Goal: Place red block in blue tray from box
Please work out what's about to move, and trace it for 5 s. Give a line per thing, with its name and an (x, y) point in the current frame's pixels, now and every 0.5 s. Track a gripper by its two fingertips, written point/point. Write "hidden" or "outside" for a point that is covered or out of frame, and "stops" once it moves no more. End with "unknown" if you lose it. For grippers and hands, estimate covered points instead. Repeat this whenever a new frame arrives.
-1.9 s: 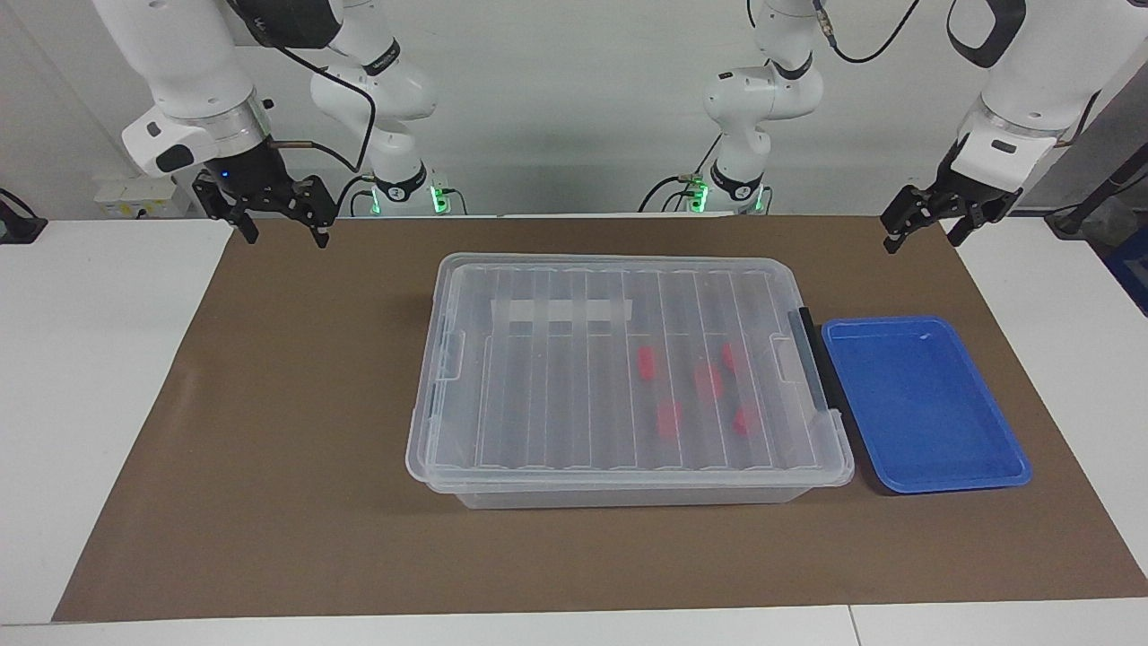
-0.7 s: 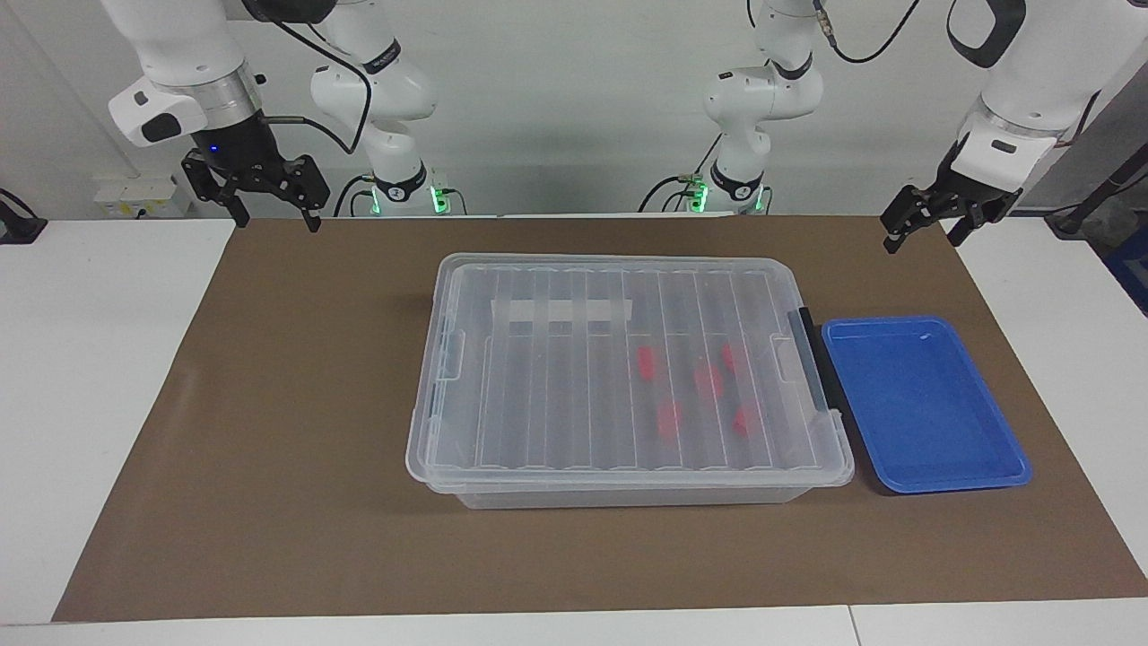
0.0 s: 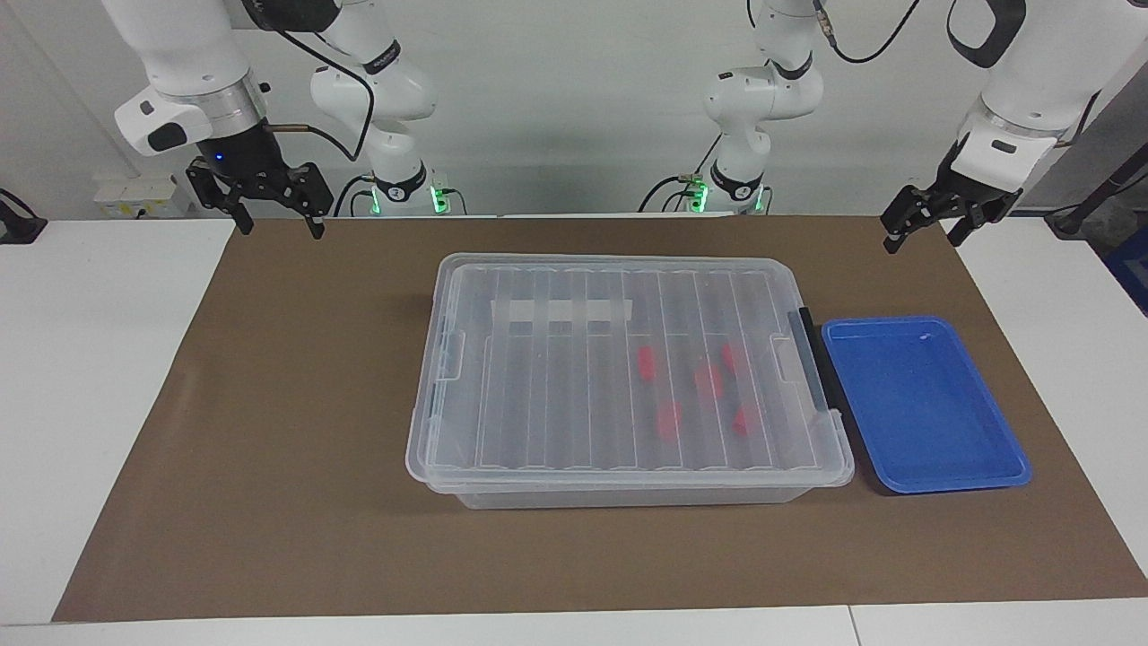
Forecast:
clear plastic box lid: (624, 366) (624, 366) (624, 366) (624, 366) (624, 366) (624, 366) (624, 366) (624, 366) (624, 366) (600, 366) (547, 366)
robot's left gripper: (894, 248)/(953, 240) (894, 248)/(953, 240) (894, 248)/(953, 240) (894, 248)/(953, 240) (894, 248)/(953, 240) (894, 248)/(953, 240) (893, 248)/(952, 240) (887, 254)/(948, 248) (865, 260)/(928, 256) (851, 270)/(915, 268) (837, 278)/(901, 276)
robot's right gripper: (251, 230)/(317, 234) (252, 231)/(318, 235) (265, 246)/(330, 249) (352, 290)/(382, 291) (406, 318)/(413, 318) (410, 341)/(432, 342) (409, 344)/(456, 345) (397, 347)/(454, 349) (379, 351)/(437, 353) (346, 360)/(406, 355) (306, 368)/(367, 356)

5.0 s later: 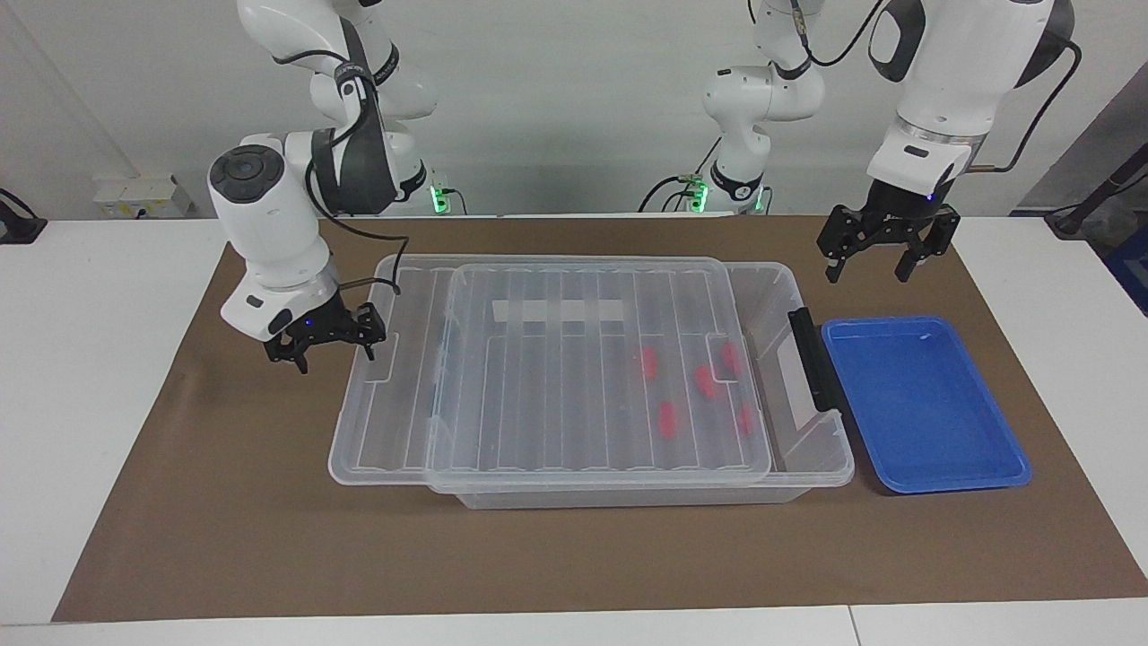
clear plastic box lid: (549, 366) (507, 366) (482, 366) (475, 366) stops
robot's left gripper: (837, 278)/(901, 276) (852, 271)/(913, 266) (789, 273)/(849, 267) (728, 351)/(782, 344) (701, 383)/(750, 371) (700, 381)/(744, 368) (685, 378)/(728, 366) (679, 381)/(720, 369) (684, 385)/(715, 376) (693, 385)/(709, 381) (706, 371)/(724, 366)
robot's right gripper: (308, 368)/(369, 356) (264, 372)/(326, 354) (247, 372)/(309, 354) (234, 372)/(296, 353) (232, 371)/(295, 352) (241, 330)/(306, 317) (244, 295)/(309, 292) (259, 260)/(327, 262) stops

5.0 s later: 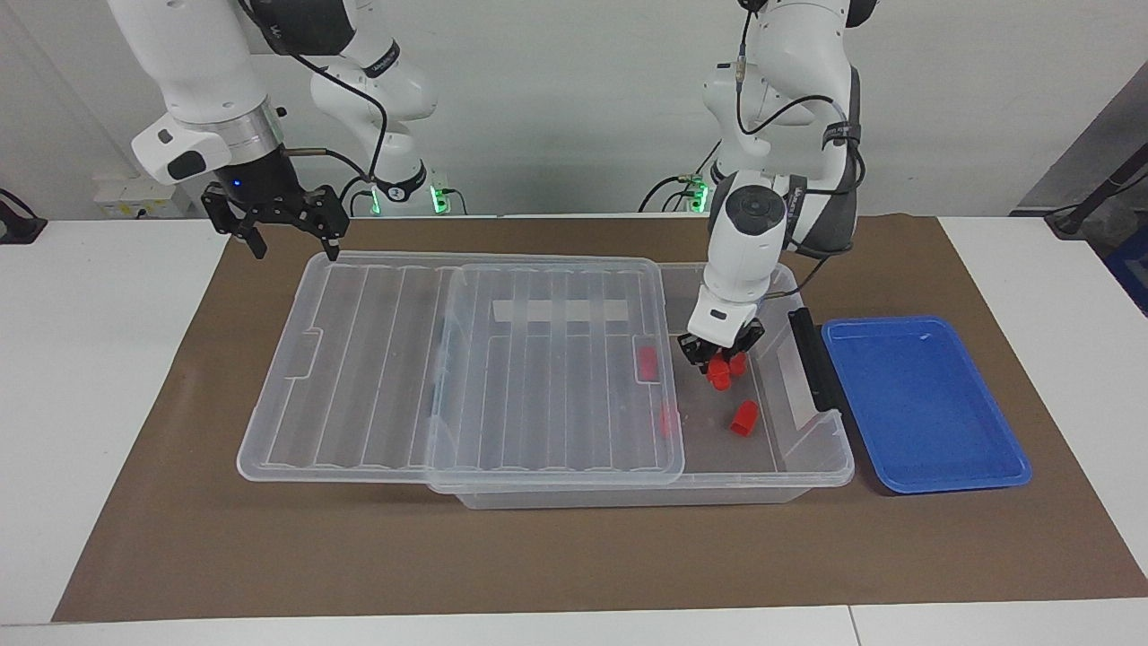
red block: (717, 371) (771, 337) (882, 340) (901, 362) (905, 384) (889, 397) stops
robot's left gripper: (705, 372)/(722, 368) (756, 331)/(777, 328) (878, 327)/(900, 328) (906, 355)/(927, 355) (899, 380)/(918, 380) (876, 394)/(894, 393) (871, 394)/(897, 393) (874, 389)/(914, 390) (888, 325)/(943, 328) (844, 270)/(903, 275) (817, 265)/(878, 273)
robot's right gripper: (265, 254)/(333, 256) (265, 254)/(332, 256) (265, 254)/(332, 256) (265, 254)/(332, 256) (265, 254)/(332, 256) (265, 254)/(332, 256) (256, 254)/(323, 258) (255, 254)/(322, 258) (256, 254)/(323, 258) (257, 285)/(285, 288) (234, 329)/(235, 329)

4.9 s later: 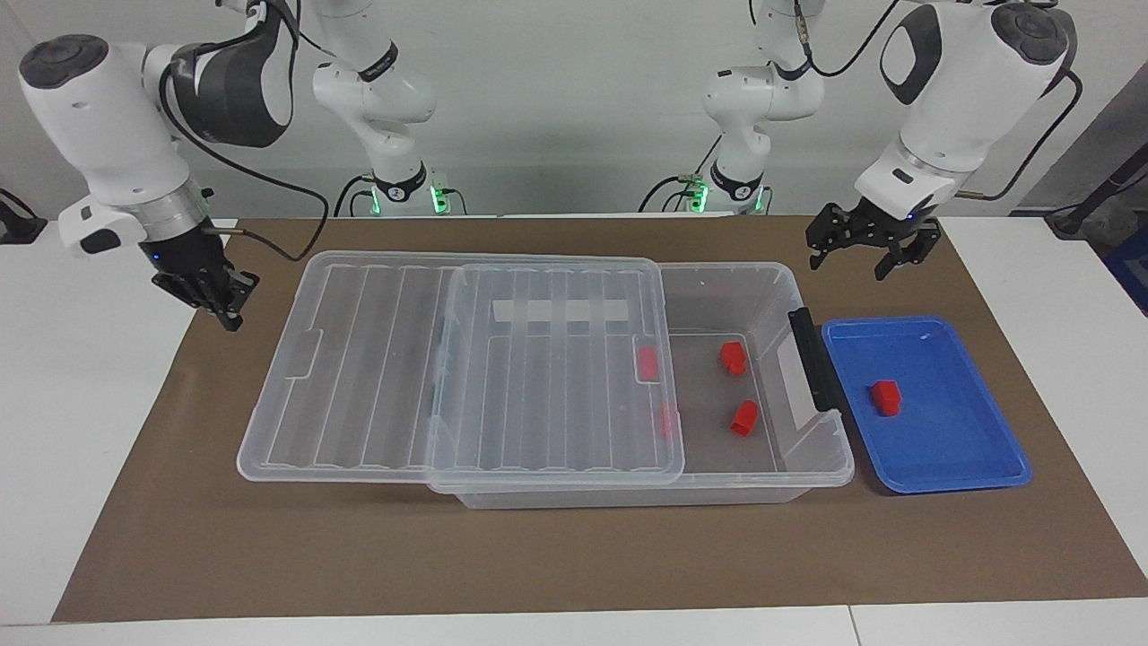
clear plastic box lid: (466, 366) (466, 366) (466, 366) (480, 366) (503, 366) (549, 366) (593, 366) (611, 366) (621, 366) stops
robot's left gripper: (819, 266)/(879, 274) (824, 259)/(886, 267) (841, 250)/(903, 257) (865, 248)/(929, 250) stops
robot's right gripper: (237, 319)/(238, 319) (240, 362)/(241, 362) (246, 375)/(246, 375) (258, 379)/(258, 379) (298, 378)/(298, 378) (365, 373)/(366, 373) (390, 368)/(391, 368) (405, 364)/(406, 364) (416, 362)/(416, 361) (398, 352)/(398, 351) (316, 325)/(332, 324)

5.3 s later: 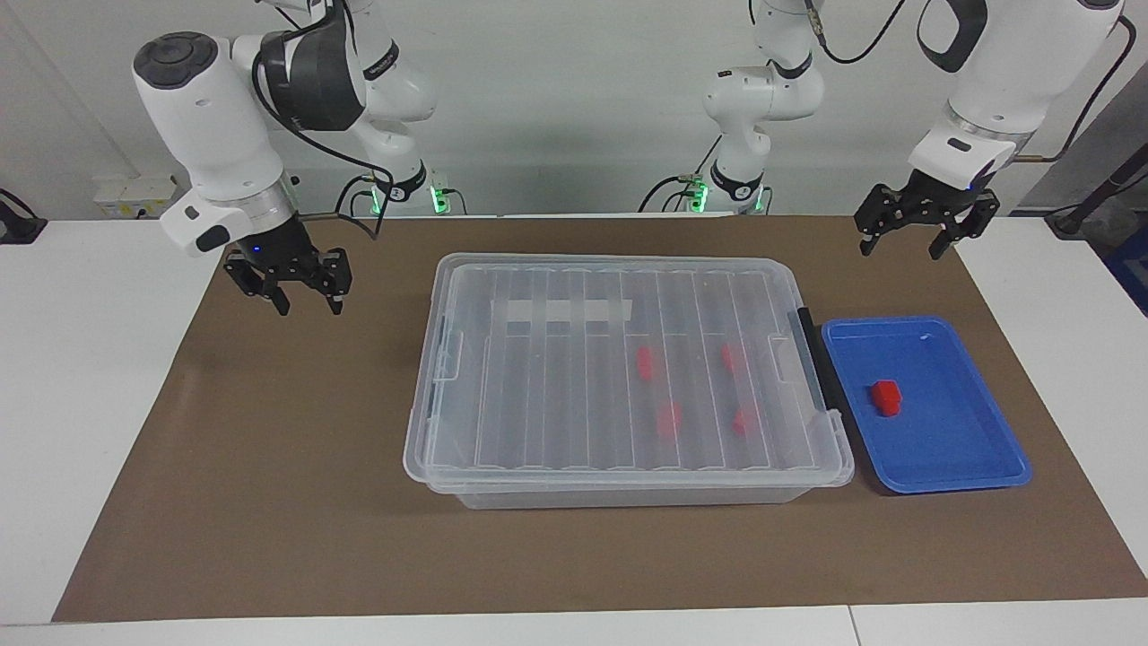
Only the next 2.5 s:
robot's right gripper: (293, 312)/(335, 312) (266, 288)/(332, 289) (237, 253)/(303, 257) (245, 236)/(312, 239) (256, 234)/(321, 238) (261, 234)/(326, 238)

